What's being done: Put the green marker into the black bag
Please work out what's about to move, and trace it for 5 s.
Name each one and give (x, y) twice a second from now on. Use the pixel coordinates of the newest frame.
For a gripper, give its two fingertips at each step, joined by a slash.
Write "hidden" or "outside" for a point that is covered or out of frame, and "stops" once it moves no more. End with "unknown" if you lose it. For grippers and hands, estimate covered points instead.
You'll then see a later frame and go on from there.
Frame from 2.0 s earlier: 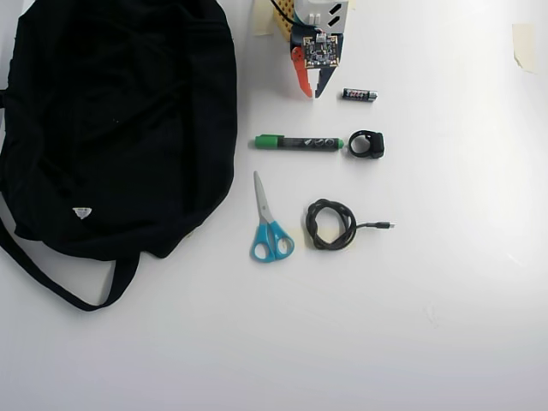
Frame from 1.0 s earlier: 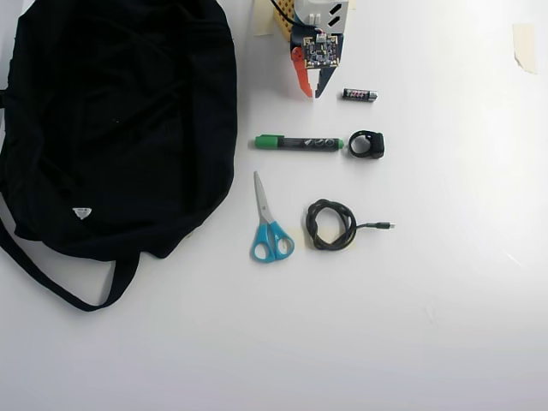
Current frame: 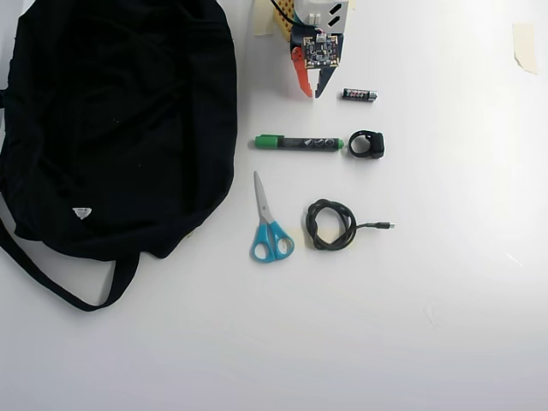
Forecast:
gripper: (321, 102)/(321, 102) (321, 105)/(321, 105) (326, 122)/(326, 122) (336, 151)/(336, 151) (352, 195)/(351, 195) (355, 227)/(355, 227) (341, 231)/(341, 231) (347, 231)/(347, 231) (339, 177)/(339, 177) (333, 147)/(333, 147) (331, 126)/(331, 126)

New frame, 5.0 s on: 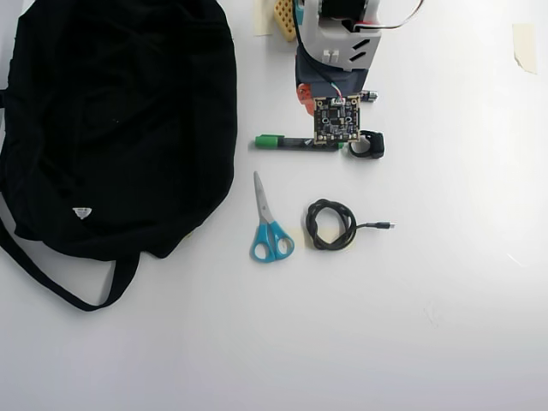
gripper: (331, 126)/(331, 126) (331, 126)/(331, 126) (335, 123)/(335, 123) (339, 129)/(339, 129) (342, 136)/(327, 139) (341, 153)/(315, 153) (336, 168)/(307, 166) (328, 171)/(301, 168) (327, 162)/(299, 159) (323, 167)/(296, 163) (321, 167)/(295, 163)

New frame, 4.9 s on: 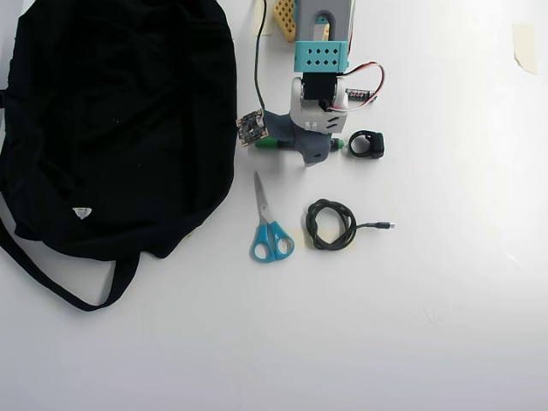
green-capped marker: (300, 143) (299, 157) (300, 159) (305, 156) (309, 142) (298, 137) (278, 131) (231, 108) (145, 65) (128, 84) (129, 98)
gripper: (321, 167)/(295, 163) (320, 166)/(306, 164) (321, 162)/(315, 162) (322, 161)/(317, 160) (333, 146)/(327, 146) (323, 150)/(317, 150) (302, 141)/(296, 142) (263, 125)/(257, 125) (181, 95)/(175, 92) (161, 124)/(138, 112) (345, 127)/(343, 128)

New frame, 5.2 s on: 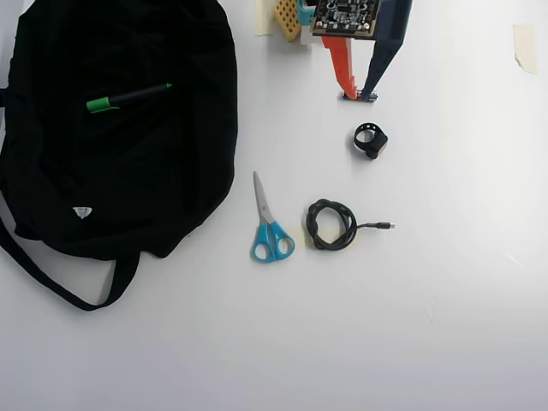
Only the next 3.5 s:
gripper: (364, 104)/(363, 104) (349, 89)/(349, 89) (331, 95)/(331, 95) (329, 98)/(329, 98) stops

